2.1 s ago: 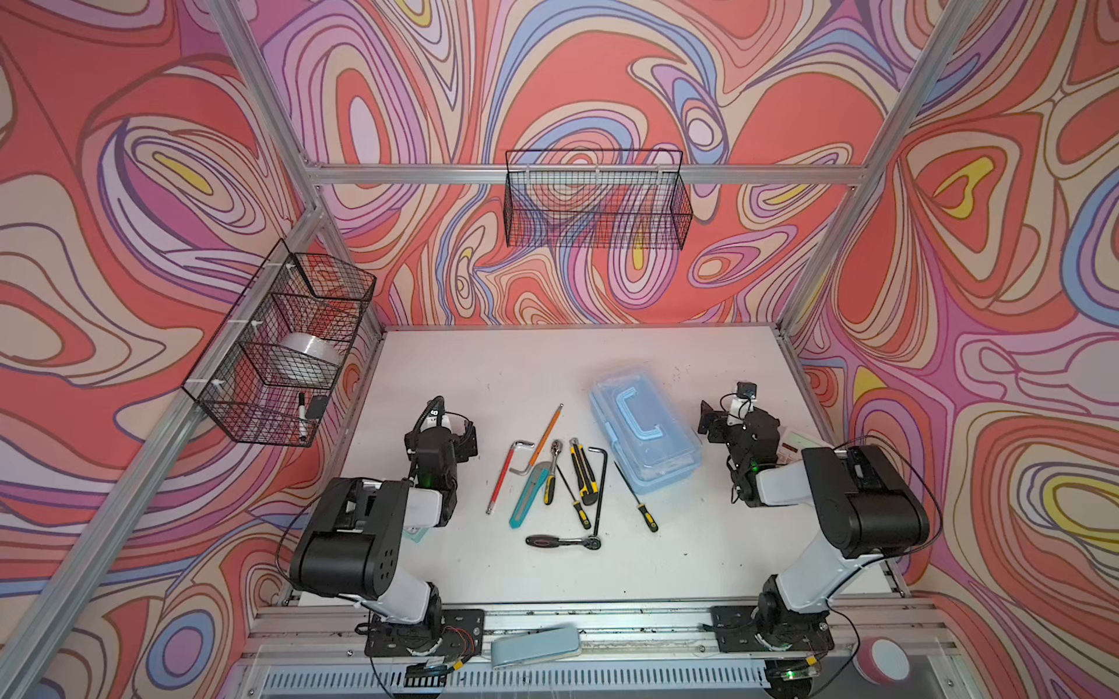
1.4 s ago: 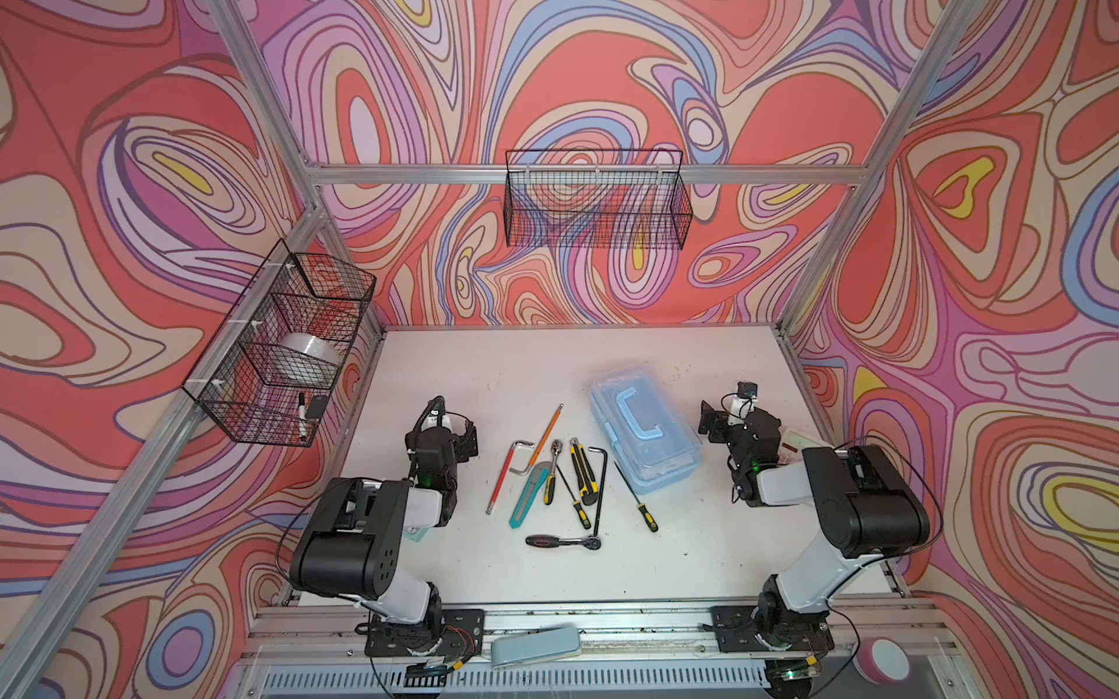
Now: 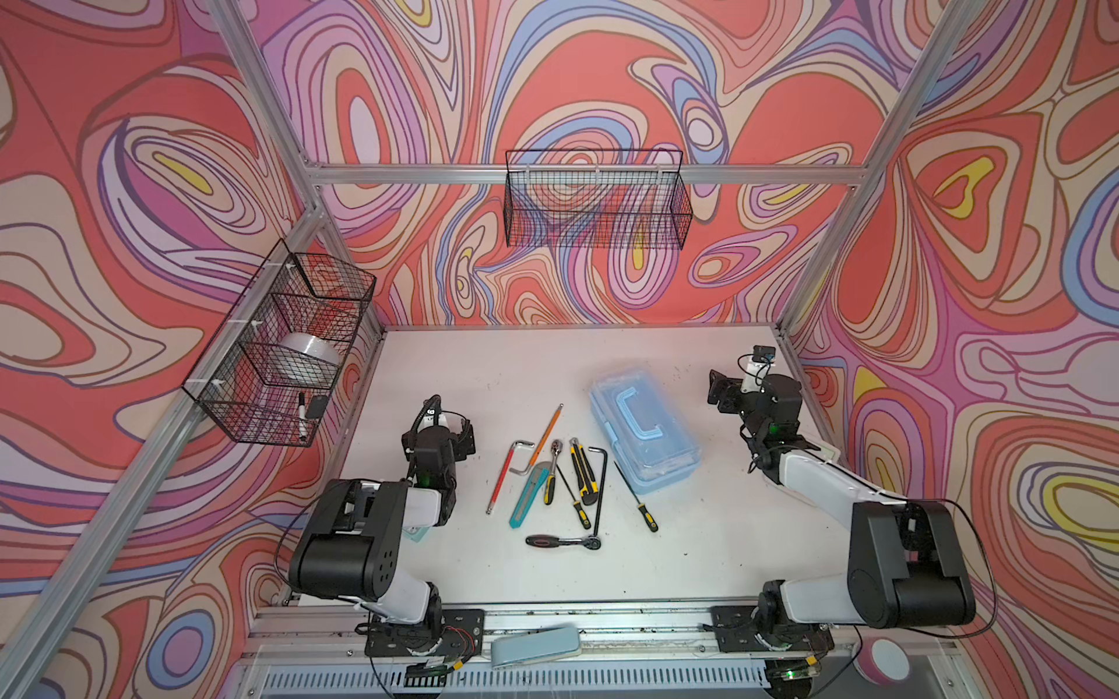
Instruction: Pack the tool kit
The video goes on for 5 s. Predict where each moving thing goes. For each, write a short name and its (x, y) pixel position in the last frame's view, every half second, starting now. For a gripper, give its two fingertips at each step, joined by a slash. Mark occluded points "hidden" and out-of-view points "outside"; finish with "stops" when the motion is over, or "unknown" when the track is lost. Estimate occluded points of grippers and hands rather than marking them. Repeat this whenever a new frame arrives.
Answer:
robot's left gripper: (419, 428)/(461, 422) (421, 393)/(466, 389) (514, 404)/(553, 414) (572, 434)/(605, 452) (594, 430)/(623, 446) (601, 433)/(632, 448) (602, 432)/(632, 442) (603, 438)/(630, 438) (606, 441)/(634, 436) (616, 431)/(641, 422) (622, 421)/(644, 411)
robot's right gripper: (712, 372)/(749, 375) (695, 368)/(729, 368) (647, 390)/(682, 382) (644, 406)/(678, 395) (642, 412)/(673, 402) (644, 405)/(671, 398) (648, 404)/(677, 399) (649, 404)/(676, 400) (662, 396)/(687, 397) stops

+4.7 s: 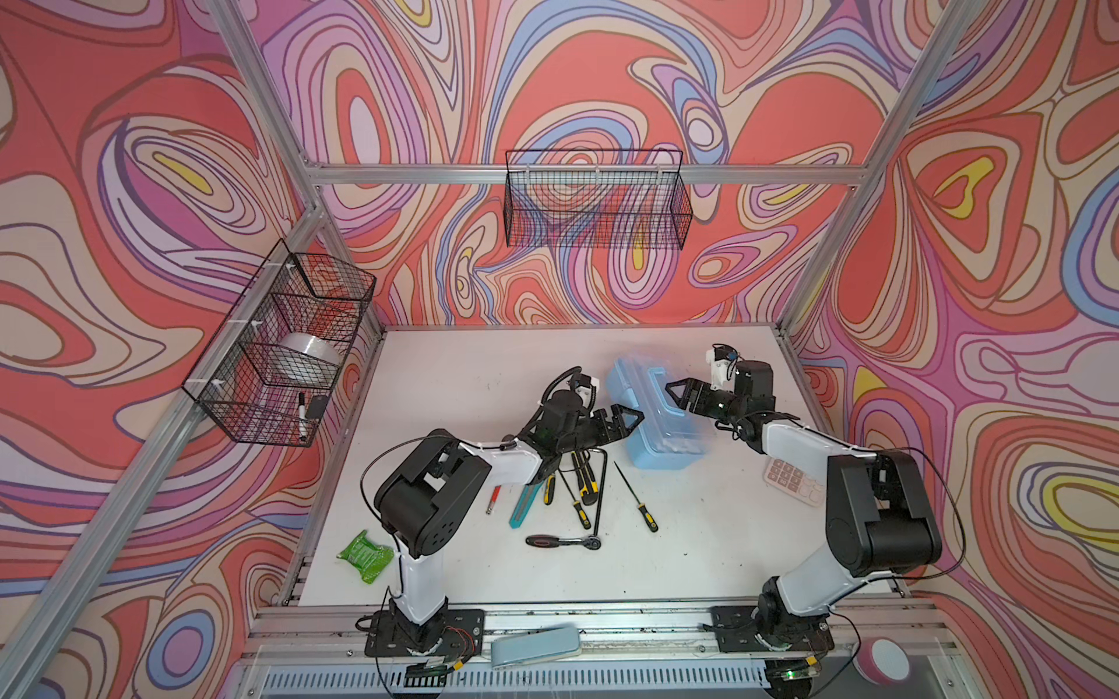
robot's left gripper: (619, 427)/(642, 417) (623, 418)/(644, 407) (627, 410)/(644, 397) (629, 404)/(641, 389) (633, 401)/(642, 384) (633, 401)/(641, 384) (634, 402)/(642, 385) (632, 404)/(640, 387) (632, 404)/(640, 386) (638, 389)/(645, 373) (636, 379)/(639, 365)

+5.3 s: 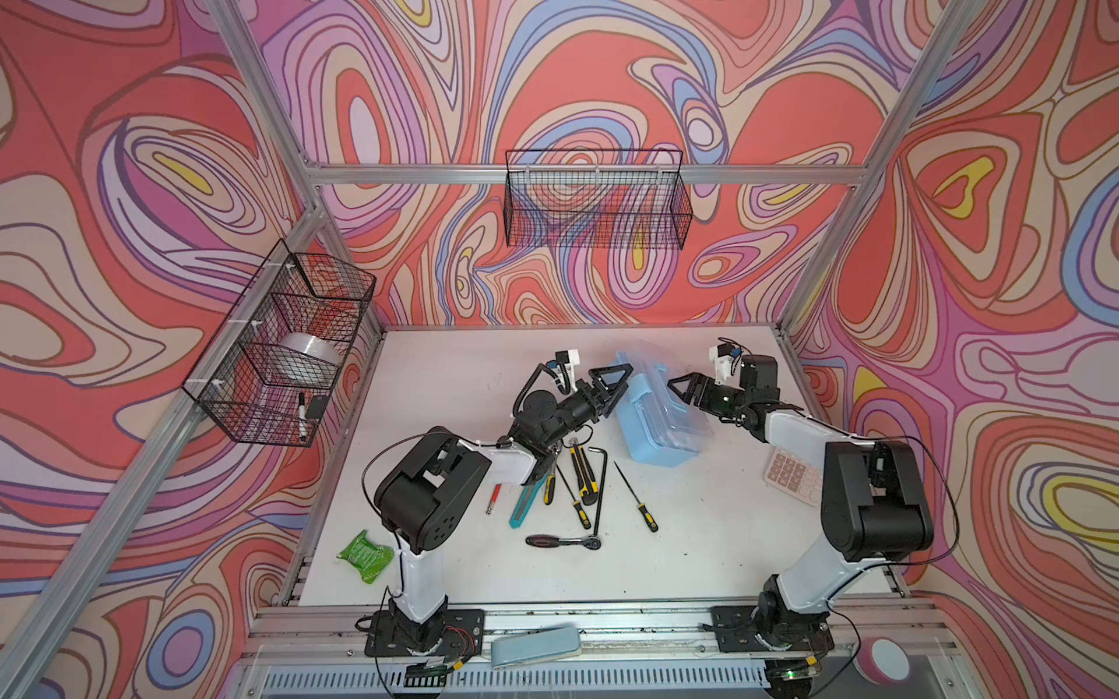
robot's left gripper: (628, 385)/(632, 370) (623, 394)/(631, 377) (611, 402)/(628, 385) (590, 412)/(620, 399) (584, 410)/(622, 406) (580, 415)/(618, 413) (588, 416)/(627, 420) (591, 411)/(629, 416) (596, 411)/(633, 416) (597, 416)/(628, 418) (610, 419)/(631, 419)

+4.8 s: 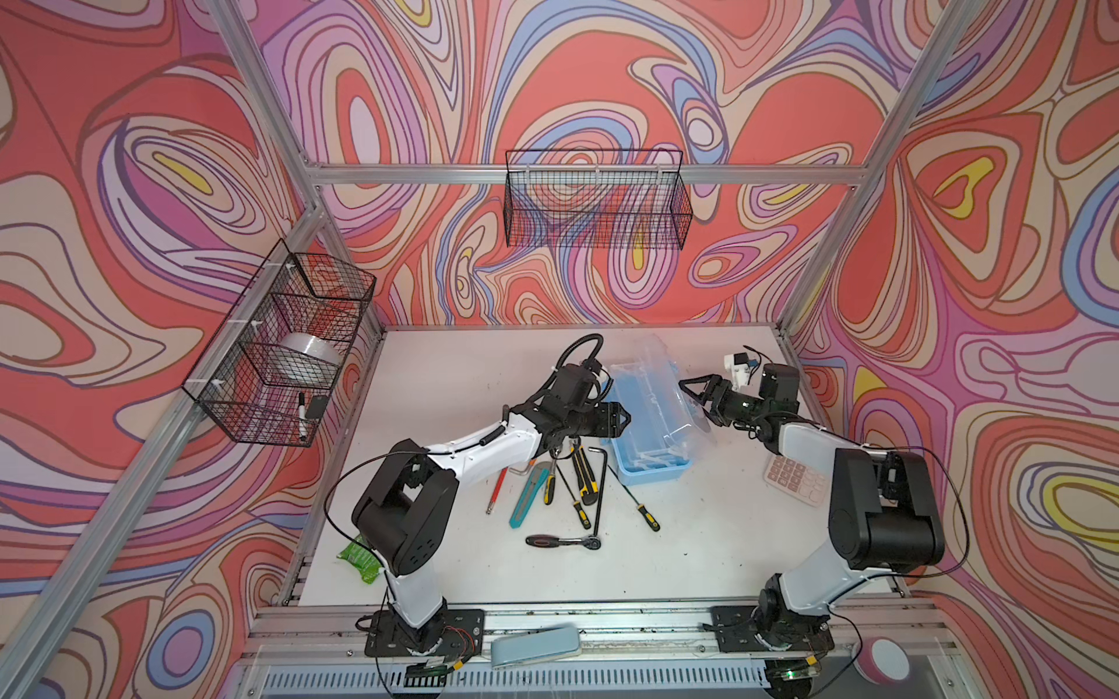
robot's left gripper: (606, 418)/(630, 419) (618, 414)/(635, 414) (630, 409)/(645, 408) (637, 404)/(647, 402) (643, 400)/(649, 398) (644, 398)/(650, 396) (643, 398)/(648, 396) (643, 397)/(648, 396) (645, 398)/(650, 396) (641, 396)/(647, 394) (637, 393)/(642, 391)
robot's right gripper: (680, 384)/(689, 398) (681, 383)/(687, 399) (689, 382)/(692, 399) (691, 377)/(693, 394) (693, 374)/(695, 395) (703, 375)/(706, 396) (704, 378)/(704, 397) (703, 382)/(702, 402) (709, 381)/(706, 401) (712, 392)/(718, 414) (713, 431)/(715, 446)

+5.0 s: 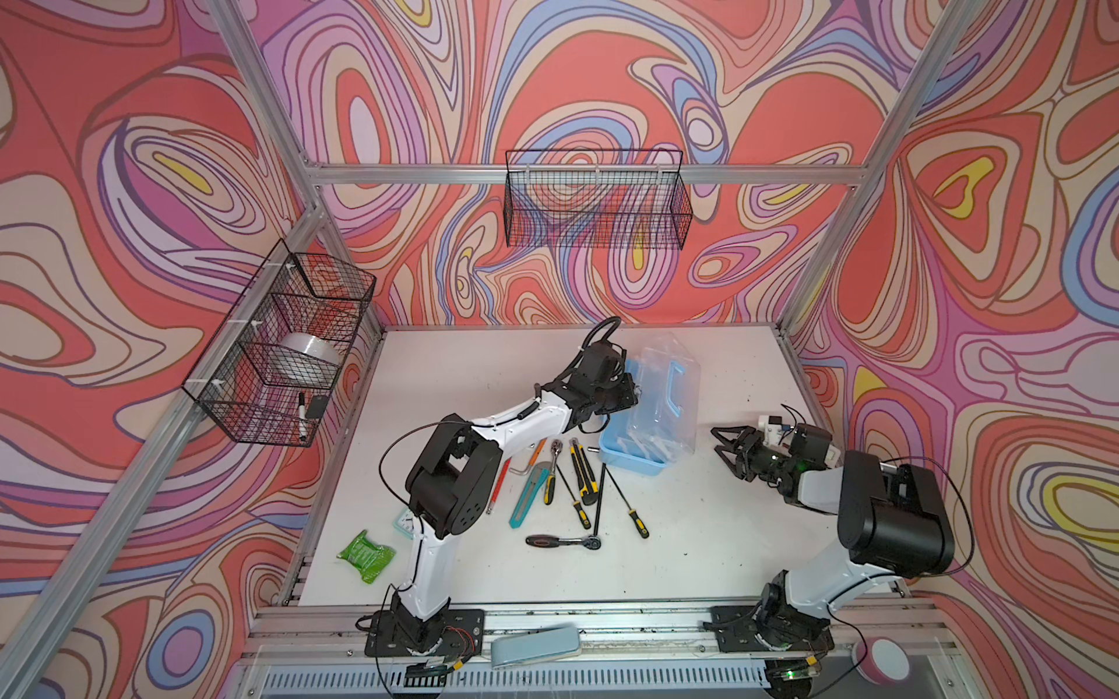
robot's right gripper: (713, 430)/(715, 446) (681, 438)/(683, 443) (668, 432)/(668, 433) (665, 416)/(666, 420) (696, 404)/(704, 418) (691, 383)/(706, 401) (670, 387)/(689, 402) (668, 385)/(686, 399) (669, 380)/(683, 393) (666, 387)/(673, 399) (671, 375)/(687, 390)

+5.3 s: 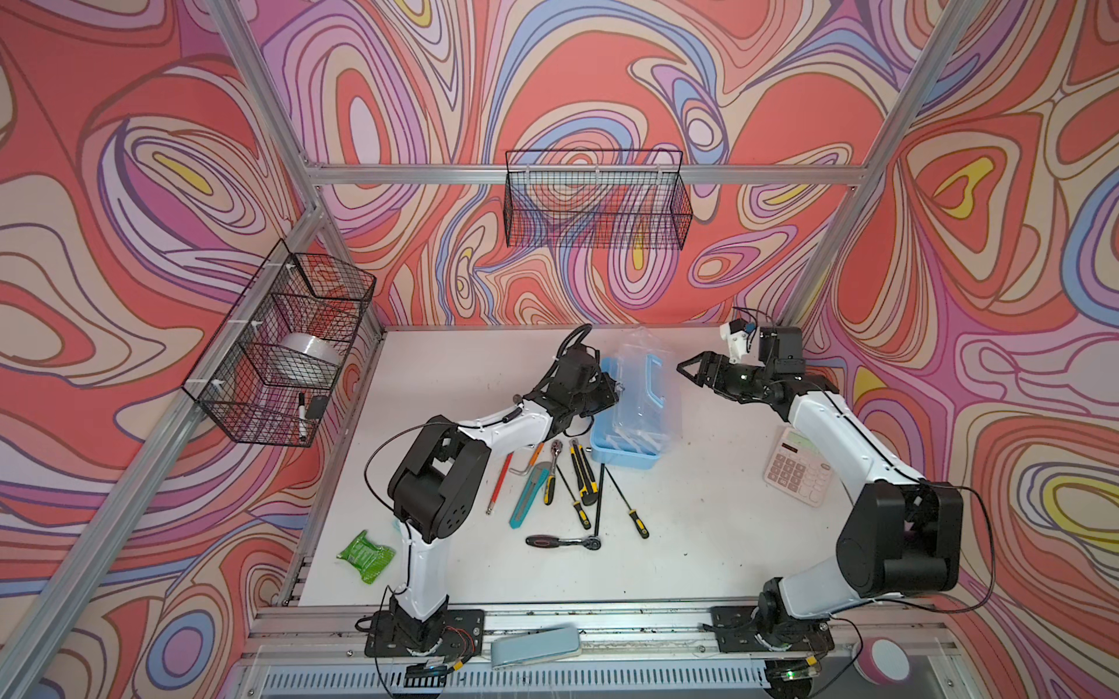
robot's right gripper: (678, 367)/(699, 378) (661, 349)/(683, 350) (624, 335)/(641, 334) (600, 345)/(617, 344) (602, 355)/(619, 353) (610, 361)/(627, 359) (618, 367)/(647, 362) (645, 390)/(681, 386) (643, 393)/(678, 390) (640, 388)/(674, 385) (641, 385)/(670, 382)

